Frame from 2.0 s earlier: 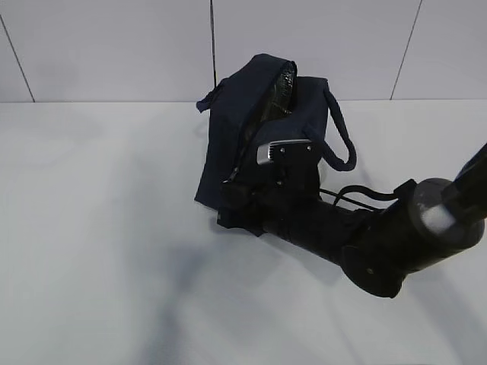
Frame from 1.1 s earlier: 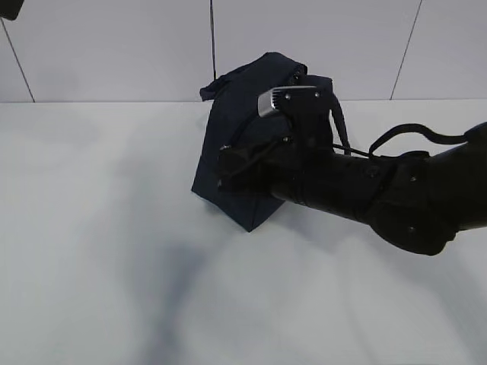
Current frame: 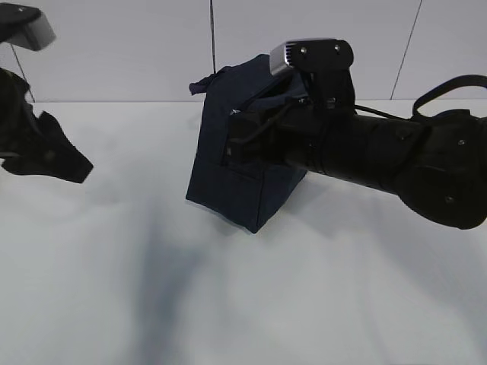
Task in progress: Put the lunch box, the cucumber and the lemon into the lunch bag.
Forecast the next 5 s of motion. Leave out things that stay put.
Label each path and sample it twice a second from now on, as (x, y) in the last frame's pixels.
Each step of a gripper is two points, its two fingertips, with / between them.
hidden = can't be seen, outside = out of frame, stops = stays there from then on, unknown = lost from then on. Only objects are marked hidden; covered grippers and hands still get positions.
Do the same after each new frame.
navy lunch bag: (256, 140) (255, 141) (256, 154) (256, 154) (257, 155) (257, 157) (258, 159) (259, 161) stops
robot's left gripper: (74, 162)/(89, 171) (141, 175)/(158, 190) (179, 165)/(195, 181) (186, 163)/(204, 178) (204, 159)/(222, 172) (220, 169)/(221, 169) (220, 175)/(221, 176) (221, 179)/(221, 179) (222, 182)/(222, 182) (223, 186)/(223, 186) (223, 187)/(223, 187)
robot's right gripper: (234, 124)/(234, 124) (241, 113)/(241, 113) (245, 105)/(245, 105) (251, 102)/(251, 102) (253, 100)/(253, 100) (257, 98)/(257, 98) (263, 90)/(263, 90) (282, 73)/(282, 73) (284, 66)/(284, 66) (286, 59)/(286, 59) (300, 63)/(300, 63)

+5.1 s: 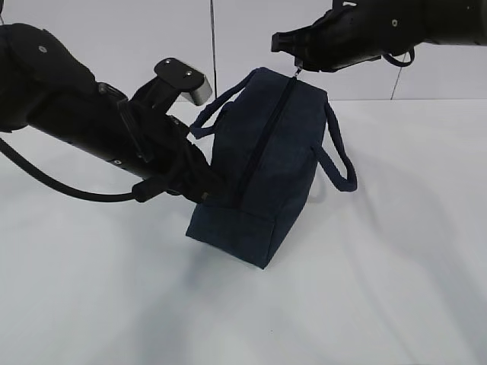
navy lunch bag: (261, 164) (261, 167) (260, 169) (258, 171) (258, 172) (258, 172) (252, 174) (244, 177) (237, 180) (234, 182) (232, 185)
robot's left gripper: (223, 187)/(223, 187) (224, 186)/(224, 187) (228, 187)/(231, 190) (197, 147)/(217, 152) (199, 74)/(219, 70) (224, 101)/(242, 97) (249, 122)/(256, 121) (235, 138)/(235, 138) (221, 133)/(221, 133) (226, 138)/(226, 138) (224, 138)/(224, 138)
robot's right gripper: (301, 62)/(301, 62) (299, 91)/(299, 91) (300, 75)/(300, 75) (298, 77)/(298, 77) (298, 77)/(298, 77) (297, 77)/(297, 77) (297, 77)/(297, 77) (295, 80)/(295, 80) (293, 76)/(293, 76) (294, 83)/(294, 83) (290, 100)/(290, 100)

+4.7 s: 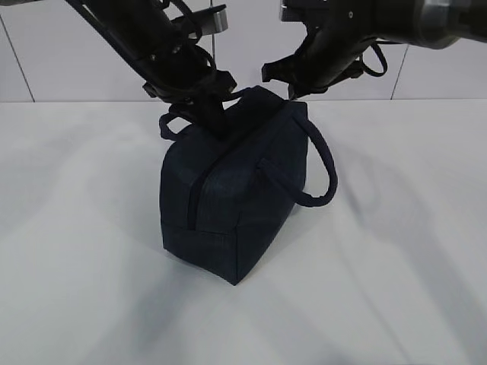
navy lunch bag: (234, 182) (231, 186) (230, 190) (229, 192) (228, 192) stops
robot's left gripper: (225, 138)/(225, 138) (223, 139)/(223, 139) (222, 141)/(222, 141) (221, 143)/(221, 143) (221, 143)/(221, 143) (220, 143)/(220, 143) (184, 141)/(203, 145) (159, 93)/(188, 100) (99, 24)/(128, 30) outside/(11, 18) outside
robot's right gripper: (295, 95)/(295, 95) (288, 111)/(288, 111) (285, 126)/(285, 126) (288, 134)/(288, 134) (287, 133)/(287, 133) (296, 104)/(308, 102) (307, 61)/(330, 59) (315, 19)/(340, 18) (374, 34)/(405, 32) (485, 81)/outside outside

